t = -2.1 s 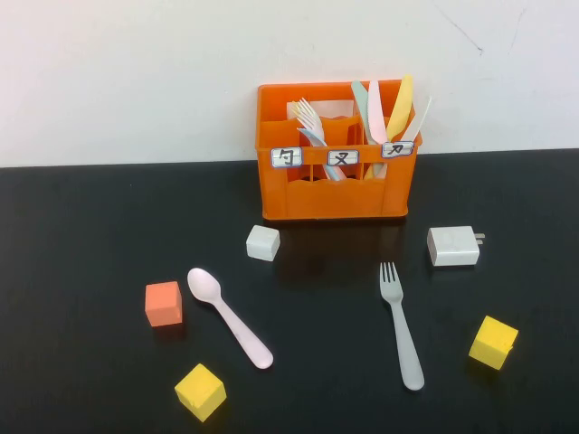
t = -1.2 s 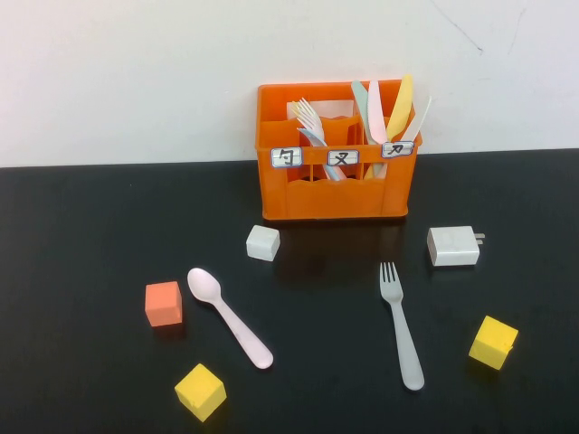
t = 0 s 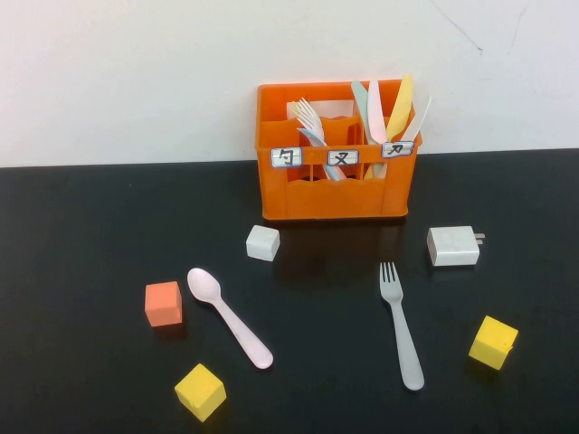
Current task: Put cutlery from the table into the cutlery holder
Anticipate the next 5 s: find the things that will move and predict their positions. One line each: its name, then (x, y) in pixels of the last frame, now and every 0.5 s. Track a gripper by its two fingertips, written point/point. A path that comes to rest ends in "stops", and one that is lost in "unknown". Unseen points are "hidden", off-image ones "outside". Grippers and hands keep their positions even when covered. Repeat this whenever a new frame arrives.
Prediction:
pink plastic spoon: (230, 317) (230, 317) (230, 317) (230, 317) (230, 317) (230, 317) (230, 317) (230, 317) (222, 321) (215, 326) (215, 321)
robot's left gripper: outside outside outside outside (6, 366)/(6, 366) (132, 311)/(132, 311) (201, 270)/(201, 270) (213, 306)/(241, 299) (225, 317)/(257, 307) (214, 316)/(241, 310) (220, 316)/(229, 315)

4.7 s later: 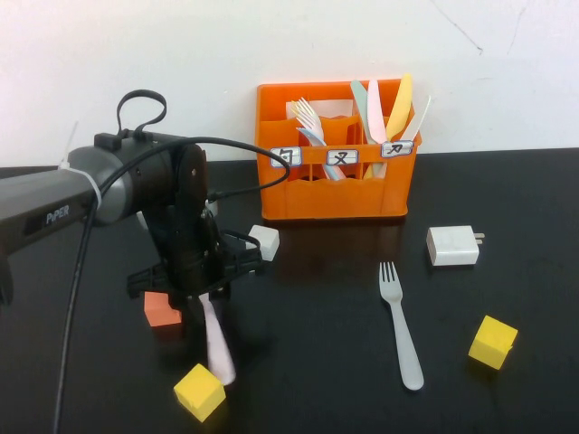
pink plastic spoon: (212, 327) (217, 317) (234, 170) (250, 54) (256, 65) (282, 121) (290, 142) stops
robot's left gripper: (217, 317)/(231, 314) (228, 305)/(236, 303) (246, 117)/(255, 114) (262, 22)/(270, 19) (272, 59)/(280, 57) (260, 71)/(291, 66) (222, 46)/(223, 46) (137, 175)/(137, 175) (71, 312)/(72, 312) (74, 364)/(74, 364) (81, 365)/(81, 365)
robot's right gripper: outside outside outside outside outside outside outside outside (543, 316)/(543, 316) (425, 316)/(425, 316) (386, 327)/(418, 308)

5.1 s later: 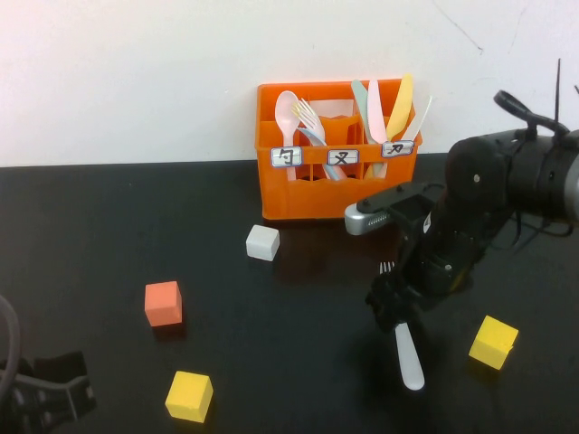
pale gray plastic fork: (402, 327) (402, 327) (408, 327) (382, 276) (351, 169) (327, 66) (343, 125) (340, 144) stops
robot's left gripper: (83, 366)/(83, 366) (84, 366)/(84, 366) (84, 366)/(84, 366) (85, 361)/(85, 361) (86, 347)/(86, 347) (84, 348)/(84, 348) (83, 349)/(83, 349) (82, 346)/(82, 346) (37, 331)/(37, 331) outside outside
robot's right gripper: (383, 325)/(416, 307) (382, 326)/(408, 309) (393, 326)/(401, 319) (376, 306)/(384, 300) (326, 127)/(335, 121) (320, 44)/(330, 39) (340, 90)/(359, 84) (327, 43)/(350, 31) outside (432, 129)/(432, 129) (562, 250)/(562, 250)

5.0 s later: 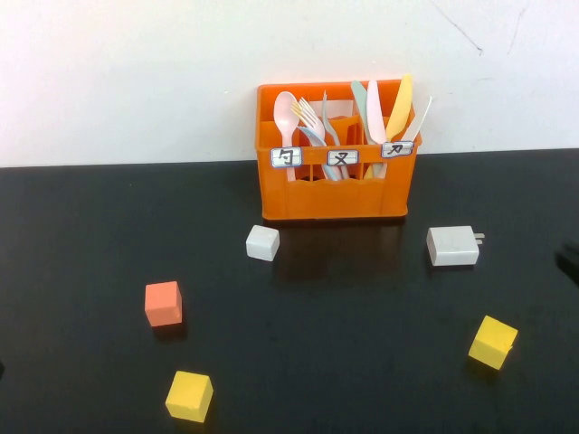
robot's right gripper: (562, 250)/(562, 250) outside outside outside stops

